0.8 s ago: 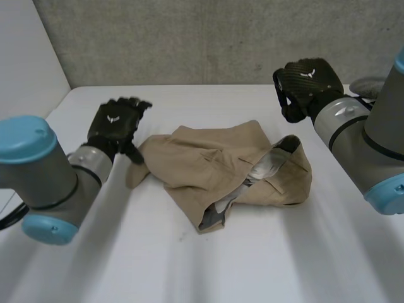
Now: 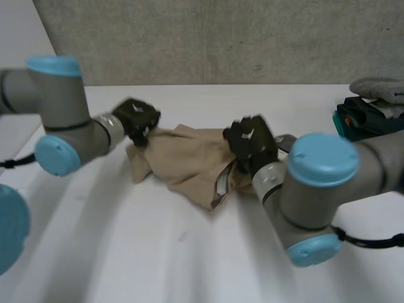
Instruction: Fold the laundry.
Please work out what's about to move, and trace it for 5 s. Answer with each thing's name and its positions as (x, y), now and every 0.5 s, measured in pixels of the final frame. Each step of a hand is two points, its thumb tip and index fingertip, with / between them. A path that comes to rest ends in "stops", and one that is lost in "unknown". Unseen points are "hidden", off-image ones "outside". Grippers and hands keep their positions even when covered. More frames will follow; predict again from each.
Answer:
khaki shorts: (208, 161) (173, 75) (191, 145) (192, 170) (193, 170) (181, 170) (181, 170) (175, 162) (184, 122) (191, 94) (190, 113)
left black-gloved robot hand: (143, 144)/(153, 129) outside (133, 40)/(134, 27) (133, 95)/(142, 35) (165, 239)/(187, 180) (87, 176)/(95, 138) (107, 217)/(131, 160) (112, 208)/(124, 191) (100, 99)/(108, 88) (98, 26)/(102, 19) (131, 92)/(138, 80)
right black-gloved robot hand: (241, 169)/(229, 140) (297, 18)/(284, 2) (278, 85)/(270, 75) (278, 108)/(272, 45) (252, 224)/(237, 193) (248, 221)/(230, 187) (254, 216)/(238, 182) (255, 172)/(244, 151) (274, 97)/(266, 75) (290, 49)/(285, 29) (294, 112)/(287, 98)

